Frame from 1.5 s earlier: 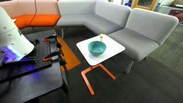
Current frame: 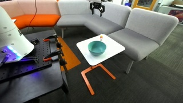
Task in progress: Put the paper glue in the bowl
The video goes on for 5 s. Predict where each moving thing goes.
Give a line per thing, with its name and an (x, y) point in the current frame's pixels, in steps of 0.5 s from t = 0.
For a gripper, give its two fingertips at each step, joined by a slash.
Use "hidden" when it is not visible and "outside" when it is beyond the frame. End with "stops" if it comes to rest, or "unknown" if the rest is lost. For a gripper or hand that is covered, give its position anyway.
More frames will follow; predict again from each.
glue stick with red and yellow label: (102, 37) (102, 37) (102, 37) (101, 37) (100, 37) (100, 37) (100, 37) (99, 37) (100, 35) (101, 34) (105, 33)
gripper: (101, 16)/(93, 14) (101, 27)/(94, 25) (103, 33)/(96, 32) (101, 36)/(98, 36) (101, 35)/(100, 35) (102, 35)/(97, 34) (102, 36)/(98, 35) (100, 37)/(98, 36) (100, 36)/(98, 35) (103, 32)/(101, 32) (108, 32)/(105, 31)

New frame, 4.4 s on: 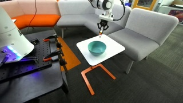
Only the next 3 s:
glue stick with red and yellow label: (101, 34) (104, 33) (104, 34) (100, 38) (96, 42) (96, 46) (98, 49)
gripper: (102, 33)/(100, 33) (107, 31)/(105, 31) (108, 31)/(106, 30) (105, 36)/(102, 35) (99, 42)/(97, 40) (98, 43)/(96, 41) (99, 37)/(92, 32)

